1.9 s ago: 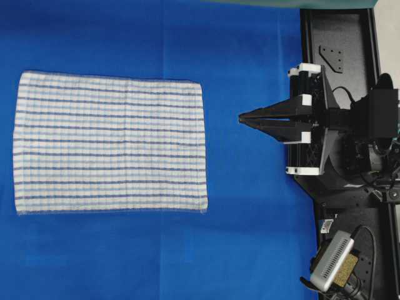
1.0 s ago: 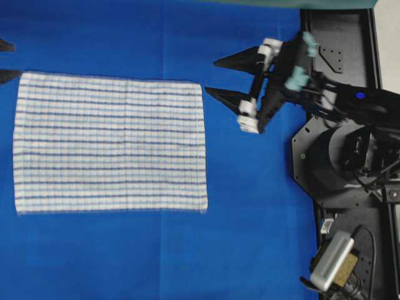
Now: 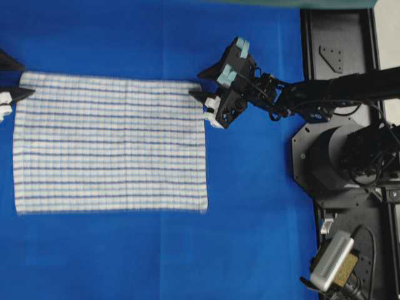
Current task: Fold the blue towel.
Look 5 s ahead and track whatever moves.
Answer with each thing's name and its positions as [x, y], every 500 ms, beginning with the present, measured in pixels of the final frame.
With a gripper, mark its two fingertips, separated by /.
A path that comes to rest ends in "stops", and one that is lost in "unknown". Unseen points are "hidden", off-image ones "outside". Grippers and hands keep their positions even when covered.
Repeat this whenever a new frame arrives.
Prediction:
blue striped white towel: [110, 143] [111, 142] [111, 144] [111, 153] [110, 171] [109, 174] stops
robot's left gripper: [103, 79]/[114, 103] [110, 90]/[111, 94] [113, 91]/[114, 95] [110, 117]/[110, 121] [106, 169]/[106, 173] [108, 187]/[107, 191] [109, 188]/[108, 194] [112, 169]/[107, 206] [112, 123]/[117, 155] [113, 134]/[116, 158] [116, 151]/[116, 156]
robot's right gripper: [260, 88]/[273, 67] [262, 83]/[266, 77] [261, 81]/[265, 75] [267, 106]/[270, 100] [272, 150]/[274, 143] [272, 172]/[273, 164] [266, 190]/[270, 161] [264, 191]/[267, 157] [258, 147]/[267, 114] [260, 150]/[269, 123] [262, 143]/[265, 136]

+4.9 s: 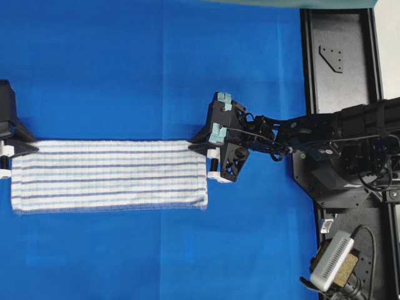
blue striped white towel: [109, 176] [109, 174] [108, 161] [104, 146] [103, 129] [125, 121] [148, 118] [147, 121] [132, 126] [120, 129] [111, 131]
robot's left gripper: [116, 147]/[117, 158] [115, 152]/[116, 155] [114, 146]/[114, 149] [113, 153]/[113, 157] [138, 172]/[138, 176] [188, 186]/[188, 190] [239, 192]/[240, 196] [232, 189]/[233, 193] [198, 190]/[199, 193] [194, 178]/[198, 193] [173, 166]/[182, 191]
robot's right gripper: [262, 147]/[266, 134] [263, 141]/[264, 136] [271, 143]/[271, 138] [271, 136]/[271, 130] [237, 78]/[239, 73] [214, 39]/[216, 33] [231, 30]/[234, 25] [222, 34]/[225, 29] [187, 34]/[189, 29] [184, 37]/[186, 32] [183, 58]/[195, 27]

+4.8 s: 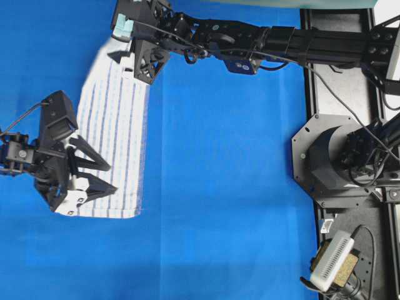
blue striped white towel: [111, 131] [111, 130] [111, 128] [111, 126] [111, 126] [111, 126] [111, 123] [111, 123] [110, 136] [108, 153] [108, 162]
robot's left gripper: [188, 170]/[196, 194] [160, 138]/[168, 164] [148, 71]/[158, 98] [144, 63]/[156, 90] [153, 32]/[167, 56] [160, 28]/[175, 50] [167, 40]/[171, 46] [168, 43]/[170, 47] [162, 63]/[165, 68] [164, 135]/[165, 140] [161, 180]/[161, 185]
robot's right gripper: [178, 53]/[190, 24] [200, 59]/[213, 27] [227, 75]/[240, 43] [233, 86]/[245, 55] [223, 59]/[239, 30] [213, 57]/[230, 33] [215, 50]/[220, 42] [215, 50]/[219, 43] [210, 70]/[214, 63] [210, 124]/[213, 116] [210, 163]/[212, 155]

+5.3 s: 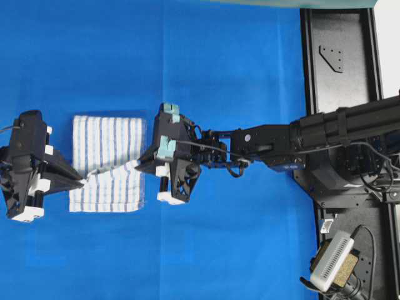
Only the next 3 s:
robot's left gripper: [160, 182]/[160, 188] [158, 191]/[158, 196] [159, 179]/[157, 212] [139, 171]/[135, 206] [85, 148]/[74, 187] [58, 135]/[47, 174] [52, 129]/[44, 166]
robot's right gripper: [209, 165]/[211, 157] [209, 177]/[211, 168] [208, 193]/[215, 159] [222, 187]/[223, 148] [274, 163]/[272, 121] [319, 159]/[315, 117] [318, 155]/[317, 116]

